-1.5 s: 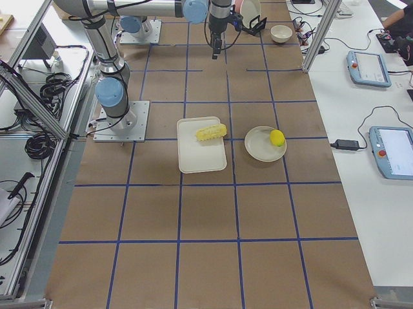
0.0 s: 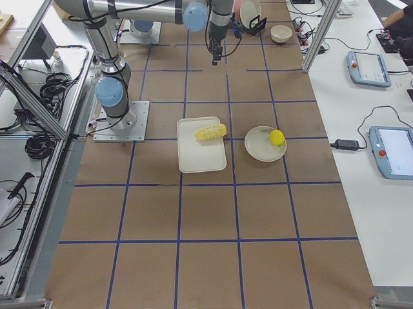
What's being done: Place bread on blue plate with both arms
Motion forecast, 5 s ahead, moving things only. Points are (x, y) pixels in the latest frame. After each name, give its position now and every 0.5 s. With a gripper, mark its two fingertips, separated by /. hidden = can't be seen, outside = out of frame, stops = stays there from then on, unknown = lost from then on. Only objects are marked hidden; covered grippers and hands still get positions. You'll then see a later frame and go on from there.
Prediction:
yellow bread loaf: (211, 133) (211, 133) (211, 133) (211, 133) (211, 133) (213, 130) (214, 113) (215, 96) (214, 89) (212, 85) (211, 80)
blue plate: hidden hidden (225, 6) (225, 6) (225, 6) (225, 6) hidden hidden hidden hidden (222, 45)
left gripper: (215, 65)/(216, 62) (216, 101)/(215, 97) (216, 129)/(214, 123) (215, 133)/(213, 127) (213, 137)/(211, 130) (214, 134)/(212, 128) (215, 117)/(214, 110) (215, 99)/(215, 93) (214, 92)/(215, 86) (212, 89)/(213, 82) (211, 84)/(213, 77)
right gripper: outside outside outside outside outside outside outside (223, 19)/(225, 18) (225, 23)/(227, 22) (227, 27)/(230, 28) (229, 34)/(232, 35)

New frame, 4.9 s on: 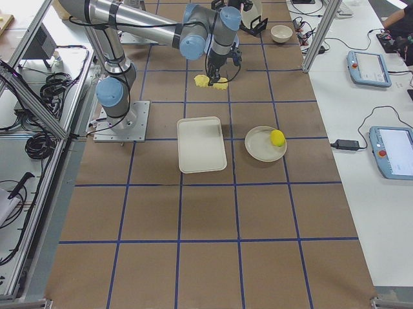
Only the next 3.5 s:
yellow bread loaf: (211, 82) (214, 67) (219, 64) (224, 64) (222, 67) (220, 70) stops
blue plate: (222, 42) (220, 60) (220, 67) (220, 71) stops
left gripper: (211, 86)/(212, 79) (214, 70)/(215, 64) (219, 67)/(219, 61) (223, 67)/(224, 61) (225, 69)/(226, 63) (227, 71)/(227, 65) (228, 72)/(227, 66) (226, 74)/(226, 68)
right gripper: (230, 32)/(232, 33) (227, 48)/(229, 50) (228, 47)/(230, 49) (229, 42)/(231, 46) (229, 41)/(231, 44) stops

